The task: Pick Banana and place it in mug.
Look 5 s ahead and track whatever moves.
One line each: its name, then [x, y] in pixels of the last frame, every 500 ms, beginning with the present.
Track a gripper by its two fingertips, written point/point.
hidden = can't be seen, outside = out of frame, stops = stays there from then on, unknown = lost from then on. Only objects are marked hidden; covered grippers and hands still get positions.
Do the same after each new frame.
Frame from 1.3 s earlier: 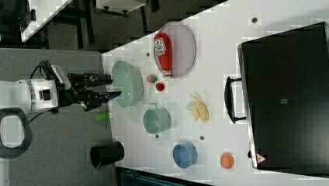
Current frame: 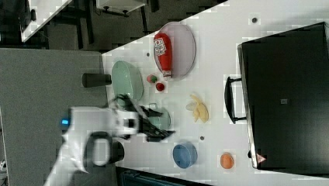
peeled yellow toy banana: [199, 109] [199, 109] [200, 110] [201, 110] [200, 112] [196, 114] [167, 117] [137, 120] [123, 128] [119, 135] [140, 134]
black robot gripper: [163, 114]/[175, 132] [174, 116]/[189, 129] [186, 113]/[197, 121] [198, 109]/[204, 113] [201, 108]/[205, 110] [195, 111]/[198, 113] [165, 113]/[169, 116] [136, 116]/[140, 119] [122, 125]/[126, 127] [118, 132]/[122, 135] [136, 129]/[143, 135]

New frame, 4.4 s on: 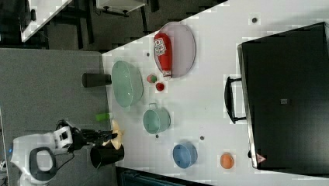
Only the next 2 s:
peeled yellow toy banana: [115, 136] [136, 134] [148, 131] [152, 127] [155, 125]
black robot gripper: [114, 133]/[118, 135] [133, 130]/[138, 135] [130, 123]/[138, 132] [111, 114]/[122, 126] [98, 107]/[111, 123]

